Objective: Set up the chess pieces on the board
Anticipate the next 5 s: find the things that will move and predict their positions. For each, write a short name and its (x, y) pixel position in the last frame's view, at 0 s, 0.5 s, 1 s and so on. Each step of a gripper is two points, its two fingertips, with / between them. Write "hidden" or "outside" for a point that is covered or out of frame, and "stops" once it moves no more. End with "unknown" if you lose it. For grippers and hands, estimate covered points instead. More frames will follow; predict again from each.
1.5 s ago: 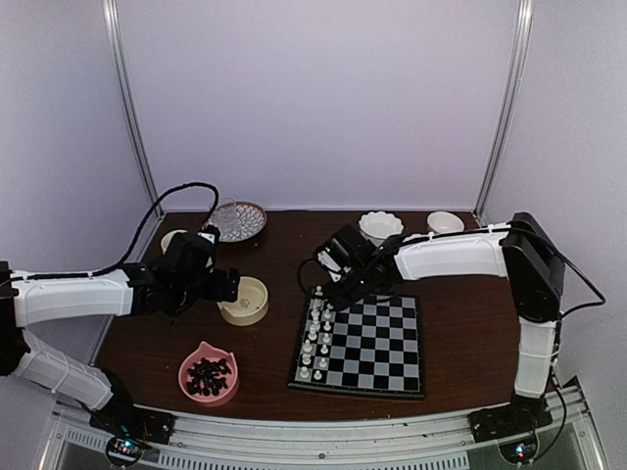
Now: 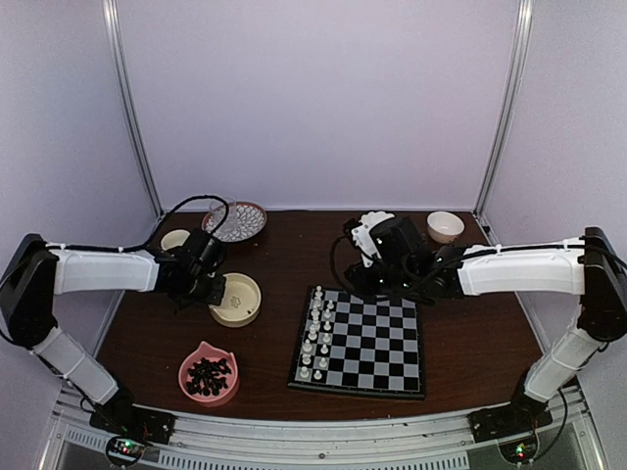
cream cat-ear bowl: (235, 300) (246, 294) (253, 296) (258, 305) (270, 318) stops
white chess pawn: (250, 311) (259, 314) (262, 317) (267, 323) hidden hidden hidden hidden hidden hidden hidden
robot's left gripper: (212, 289)/(214, 290) (223, 278)/(225, 279) (230, 277)/(232, 278) (235, 290)/(237, 291) (251, 304)/(253, 305) (234, 295)/(248, 298) (211, 280)/(226, 282) (209, 277)/(225, 278) (208, 277)/(225, 278) (219, 281)/(234, 282) (241, 289)/(256, 295)
robot's right gripper: (345, 275)/(353, 271) (310, 296)/(317, 289) (268, 302)/(275, 297) (264, 313)/(272, 309) (276, 312)/(284, 309) (274, 317)/(282, 313) (277, 327)/(287, 321) (274, 333)/(280, 329) (262, 331)/(263, 331) (273, 298)/(277, 296) (342, 285)/(350, 282)

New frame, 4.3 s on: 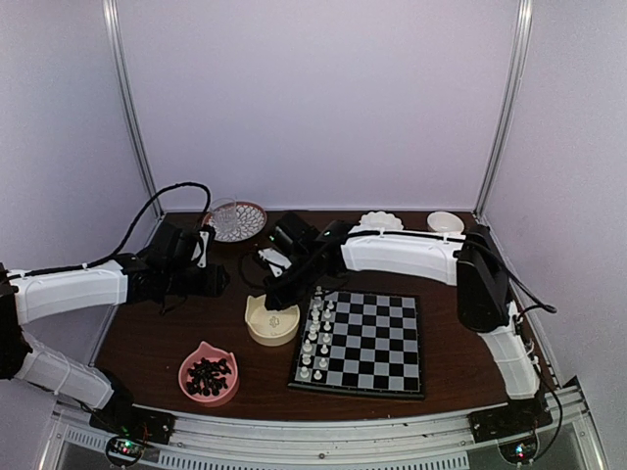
cream cat-ear bowl: (272, 319) (272, 319) (272, 319) (272, 319) (271, 320) (264, 321) (260, 313) (277, 300) (277, 303) stops
white chess pawn: hidden hidden hidden hidden hidden (260, 335) (247, 320) (264, 300) (275, 304) (282, 308) hidden
robot's left gripper: (213, 277)/(229, 279) (240, 278)/(257, 283) (232, 299)/(251, 308) (246, 310)/(265, 318) (244, 322)/(254, 325) (227, 315)/(234, 316) (241, 295)/(245, 296) (260, 285)/(261, 286) (258, 287)/(266, 295) (262, 262)/(273, 275) (269, 293)/(279, 307)
robot's right gripper: (268, 308)/(269, 307) (319, 289)/(326, 286) (351, 283)/(359, 279) (357, 278)/(364, 275) stops

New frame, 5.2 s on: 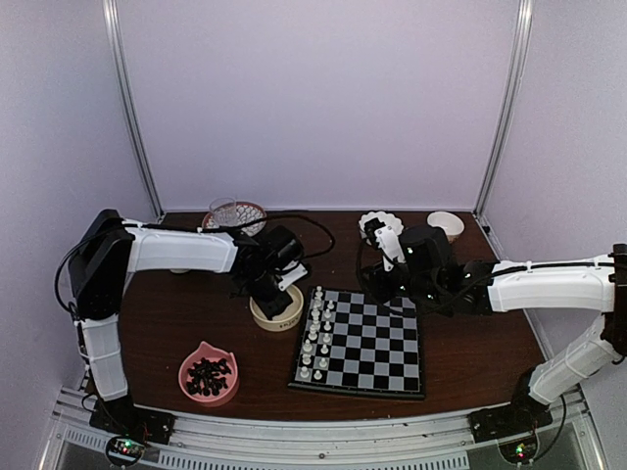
robot's left gripper: (270, 299)/(281, 313) (268, 306)/(282, 320) (266, 313)/(273, 317) (261, 300)/(272, 307) (261, 304)/(275, 311) (257, 301)/(273, 304) (264, 295)/(277, 297) (268, 295)/(273, 296) (271, 282)/(276, 282) (300, 281)/(305, 279) (322, 280)/(327, 277)
robot's right gripper: (358, 273)/(366, 270) (358, 275)/(365, 272) (357, 278)/(364, 275) (356, 279)/(364, 275) (356, 279)/(364, 275) (356, 279)/(363, 275) (355, 280)/(363, 276) (355, 280)/(362, 276) (351, 278)/(359, 274) (334, 290)/(345, 281) (330, 293)/(342, 282)

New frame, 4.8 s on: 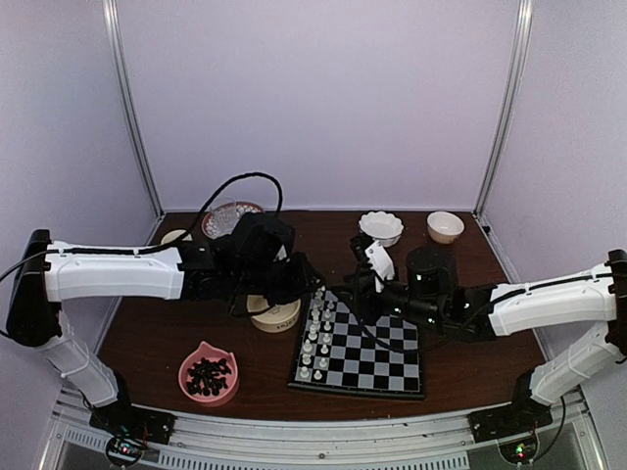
white chess pawn: (324, 288) (328, 285) (332, 283) (335, 282) (321, 286) (298, 309) (286, 329) (283, 338) (282, 338) (284, 326) (284, 323)
robot's left gripper: (319, 283)/(324, 280) (326, 281)/(331, 278) (334, 284)/(339, 281) (324, 285)/(339, 277) (262, 246)/(291, 257) (266, 301)/(276, 338) (278, 317)/(281, 348) (282, 330)/(283, 348) (282, 335)/(283, 343) (281, 323)/(283, 330) (283, 321)/(284, 327)
robot's right gripper: (332, 289)/(344, 279) (328, 296)/(340, 285) (332, 291)/(338, 286) (336, 289)/(338, 287) (325, 292)/(326, 291) (301, 314)/(302, 313) (291, 340)/(292, 339) (288, 345)/(289, 343) (286, 345)/(287, 343) (294, 337)/(300, 325) (292, 325)/(298, 317)

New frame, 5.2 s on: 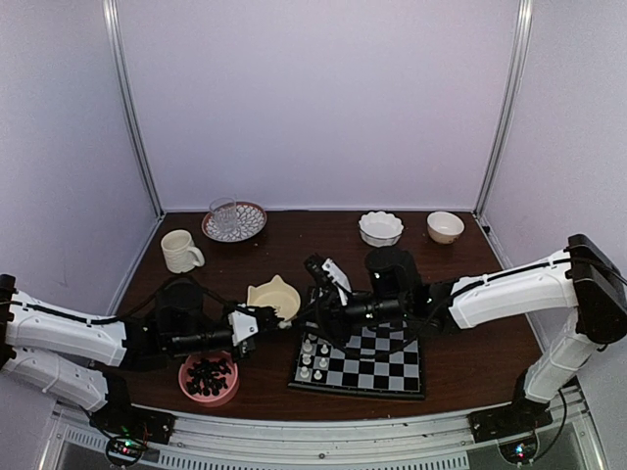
white chess pawn: (284, 324) (284, 325) (283, 325) (305, 292) (318, 271) hidden hidden hidden hidden (330, 295) (330, 295)
robot's left gripper: (283, 322)/(285, 329) (285, 323)/(286, 330) (285, 323)/(286, 330) (281, 309)/(289, 338) (268, 298)/(282, 329) (248, 286)/(269, 314) (236, 284)/(262, 308) stops
robot's right gripper: (292, 325)/(297, 318) (290, 326)/(293, 321) (289, 326)/(290, 325) (302, 307)/(303, 306) (326, 274)/(327, 273) (332, 289)/(334, 288) (333, 286)/(335, 285) (335, 291)/(336, 290) (333, 293)/(335, 292) (329, 293)/(337, 287) (338, 269)/(349, 261)

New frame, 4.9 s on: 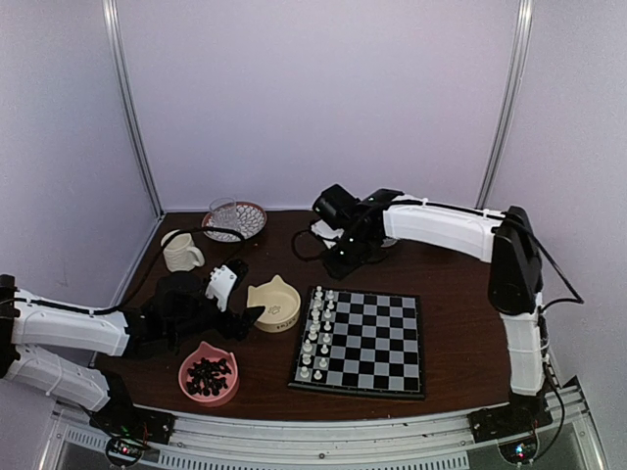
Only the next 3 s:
robot's left gripper: (236, 286)/(263, 308) (231, 283)/(260, 305) (195, 263)/(231, 280) (144, 258)/(181, 264) (140, 274)/(175, 279) (149, 277)/(179, 282) (150, 269)/(181, 274)
robot's right gripper: (332, 273)/(342, 266) (370, 264)/(387, 255) (413, 238)/(450, 229) (459, 260)/(492, 254) (463, 261)/(495, 259) stops

